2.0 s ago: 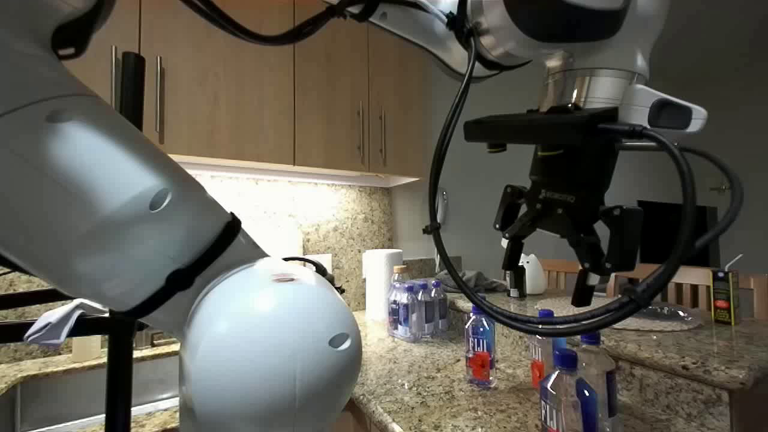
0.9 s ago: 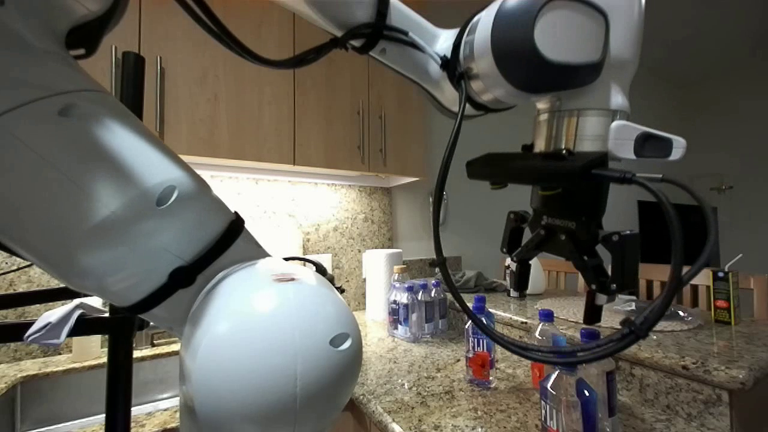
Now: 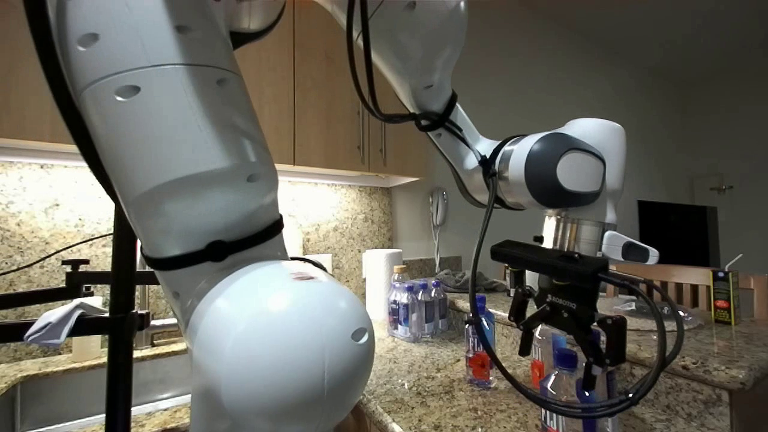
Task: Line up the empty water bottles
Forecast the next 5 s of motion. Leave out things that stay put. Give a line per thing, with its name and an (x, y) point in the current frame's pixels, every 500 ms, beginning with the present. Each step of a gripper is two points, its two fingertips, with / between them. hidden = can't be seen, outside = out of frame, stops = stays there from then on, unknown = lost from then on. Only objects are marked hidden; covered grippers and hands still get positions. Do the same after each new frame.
gripper: (586, 390)/(527, 358) (585, 381)/(529, 354) (593, 379)/(542, 357) (587, 389)/(542, 369) (577, 389)/(551, 377) (582, 388)/(548, 373) (591, 381)/(543, 362) (583, 379)/(557, 368) stops

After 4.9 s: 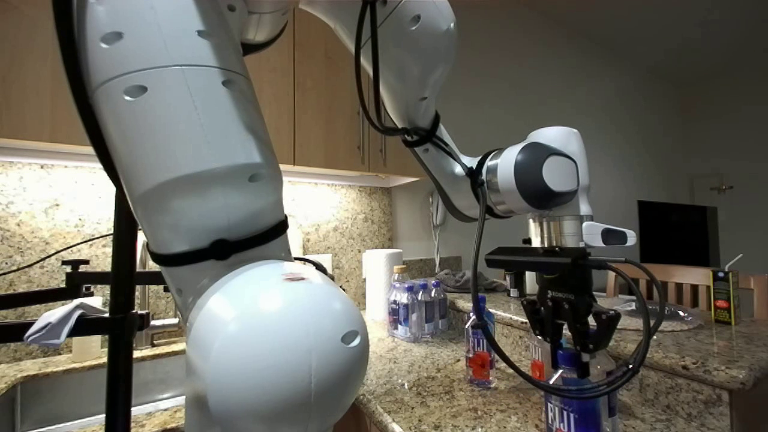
gripper: (583, 377)/(561, 370) (588, 379)/(553, 367) (608, 363)/(550, 345) (591, 315)/(541, 302) (540, 299)/(510, 286) (532, 310)/(506, 296) (547, 306)/(520, 292) (555, 315)/(529, 302) (561, 313)/(538, 302) (562, 322)/(539, 310) (557, 326)/(535, 314)

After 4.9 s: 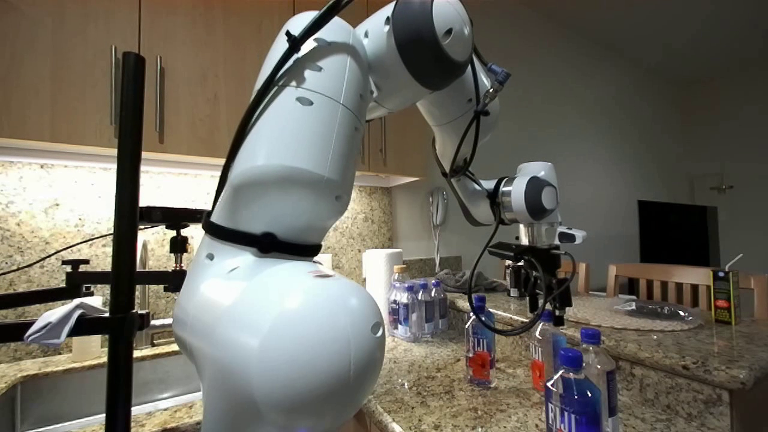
Fiji water bottle with blue cap: (548, 355) (548, 355) (541, 354) (533, 351) (523, 343) (519, 350) (535, 368) (527, 385) (530, 389) (534, 391) (538, 394)
gripper: (558, 326)/(536, 314) (551, 326)/(535, 317) (546, 326)/(538, 321) (534, 323)/(525, 319) (527, 311)/(515, 308) (521, 316)/(508, 313) (540, 330)/(524, 326) (536, 351)/(519, 345) (532, 355)/(515, 349) (539, 358)/(521, 353) (545, 361)/(526, 355)

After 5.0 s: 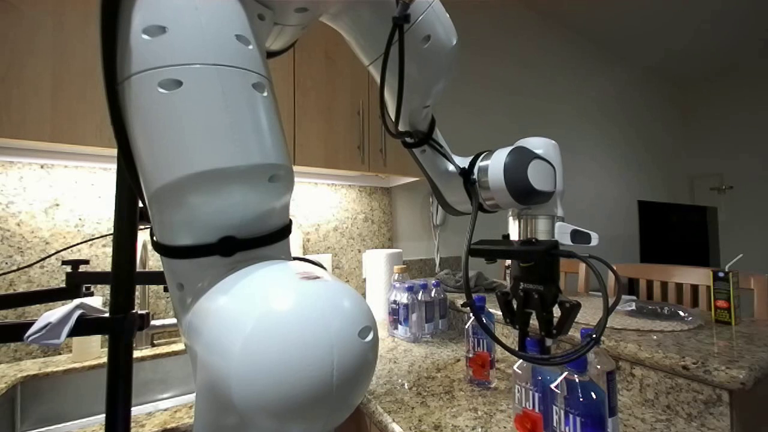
gripper: (545, 361)/(526, 355) (543, 362)/(525, 356) (543, 362)/(525, 356) (548, 365)/(523, 356) (558, 358)/(512, 343) (568, 310)/(522, 302) (589, 308)/(542, 298) (563, 294)/(522, 285) (522, 285)/(485, 278) (517, 288)/(480, 280) (508, 299)/(472, 292)

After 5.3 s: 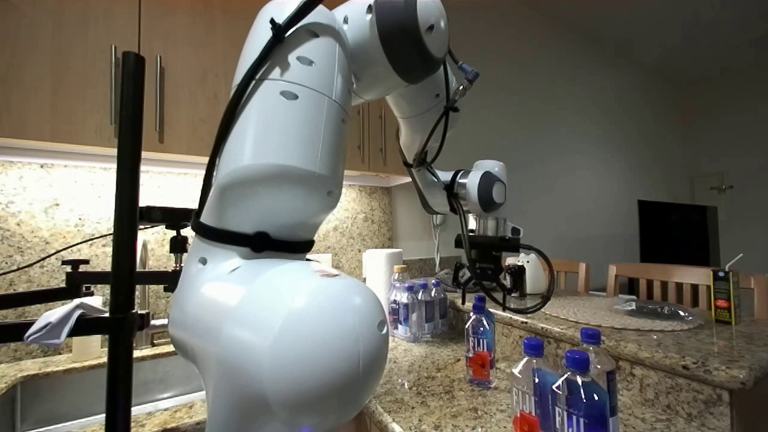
Fiji water bottle with blue cap: (480, 348) (480, 348) (479, 348) (478, 348) (480, 348) (482, 347) (483, 337) (488, 343) (494, 351) (499, 360) (501, 373)
gripper: (503, 310)/(466, 305) (489, 318)/(456, 317) (490, 318)/(468, 318) (498, 314)/(463, 314) (490, 318)/(471, 318) (487, 316)/(473, 316) (491, 308)/(477, 308) (484, 301)/(471, 299) (485, 316)/(472, 313) (507, 324)/(494, 321) (511, 338)/(496, 335)

